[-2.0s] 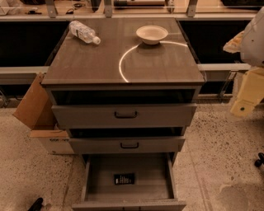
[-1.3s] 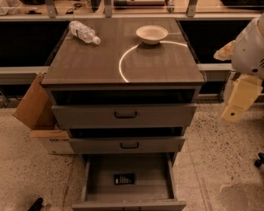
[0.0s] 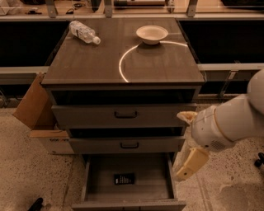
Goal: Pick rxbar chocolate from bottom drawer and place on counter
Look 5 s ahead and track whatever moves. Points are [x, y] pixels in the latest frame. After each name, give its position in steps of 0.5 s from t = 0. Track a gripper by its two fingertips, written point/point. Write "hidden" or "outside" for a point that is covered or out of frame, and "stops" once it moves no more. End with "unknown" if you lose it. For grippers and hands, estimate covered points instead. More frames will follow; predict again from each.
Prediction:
robot gripper: [177, 115]/[175, 178] [168, 139]/[163, 197] [162, 150]/[156, 204] [158, 156]/[151, 208] [154, 159]/[150, 209] [151, 163]/[150, 209] [149, 166]/[148, 209] [148, 166]/[147, 208] [147, 166]/[146, 206] [143, 164]/[141, 202] [139, 163]/[137, 199]

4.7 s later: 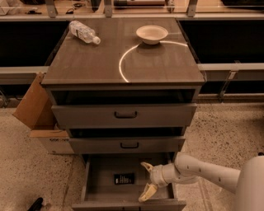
robot gripper: [141, 163]/[139, 200] [138, 163]/[137, 199] [136, 162]/[134, 198] [135, 162]/[132, 197] [134, 162]/[130, 195] [132, 161]/[129, 194] [131, 161]/[127, 193] [129, 161]/[126, 193] [128, 162]/[125, 194] [126, 163]/[124, 195] [125, 164]/[123, 196]

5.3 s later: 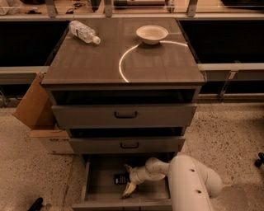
black rxbar chocolate bar: [124, 179] [124, 179] [124, 179] [125, 179] [126, 180] [134, 182] [137, 182] [143, 180] [151, 177] [153, 174] [160, 162]
robot gripper: [125, 165]/[123, 197] [123, 169]/[121, 193] [121, 173]/[121, 189] [122, 173]/[121, 188] [122, 174]/[122, 186] [130, 175]/[129, 188] [132, 175]/[132, 189] [138, 172]/[138, 187] [146, 169]/[145, 185] [148, 166]/[148, 182] [155, 153]/[155, 170]

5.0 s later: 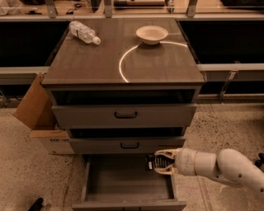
black rxbar chocolate bar: [160, 162] [170, 148] [171, 138] [167, 128] [162, 113] [156, 97] [155, 92] [153, 82] [152, 68] [151, 57] [149, 53]
robot gripper: [155, 153]/[155, 170] [163, 138]/[163, 156] [163, 129]/[163, 147] [160, 118]/[160, 137] [154, 103]/[155, 122] [148, 88]/[149, 106] [146, 82]/[147, 101] [145, 73]/[146, 92] [145, 59]/[146, 78] [144, 47]/[145, 67] [143, 42]/[143, 61]

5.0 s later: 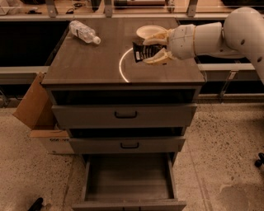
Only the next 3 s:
black rxbar chocolate bar: [149, 53] [148, 51] [145, 54] [141, 59] [137, 63] stops
robot gripper: [143, 42]/[143, 61] [141, 41]/[141, 59] [139, 37]/[138, 59] [136, 32]/[135, 59] [134, 26]/[131, 60] [142, 20]/[139, 63] [150, 13]/[147, 67]

